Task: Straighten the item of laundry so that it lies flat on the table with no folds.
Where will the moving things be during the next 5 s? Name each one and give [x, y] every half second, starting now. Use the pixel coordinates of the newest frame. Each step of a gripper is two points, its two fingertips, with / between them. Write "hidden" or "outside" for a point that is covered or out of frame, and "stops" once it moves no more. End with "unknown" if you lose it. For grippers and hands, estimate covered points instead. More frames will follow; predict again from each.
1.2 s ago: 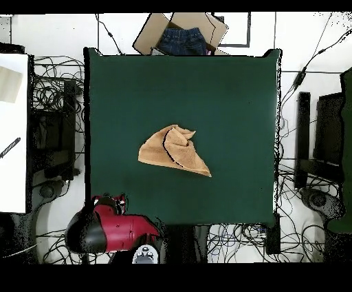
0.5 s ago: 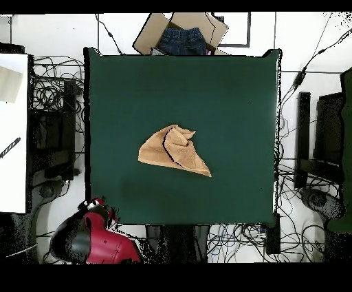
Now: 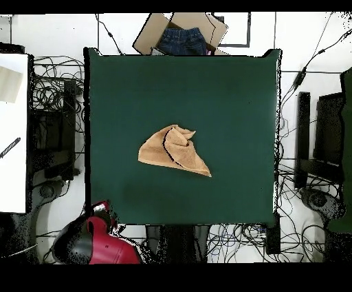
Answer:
gripper: [110, 201]/[115, 211] [113, 201]/[118, 211] [114, 203]/[120, 213] [118, 203]/[126, 211] [125, 199]/[135, 203] [126, 192]/[137, 191] [117, 185]/[127, 182] [110, 183]/[121, 179] [106, 183]/[117, 179] stops

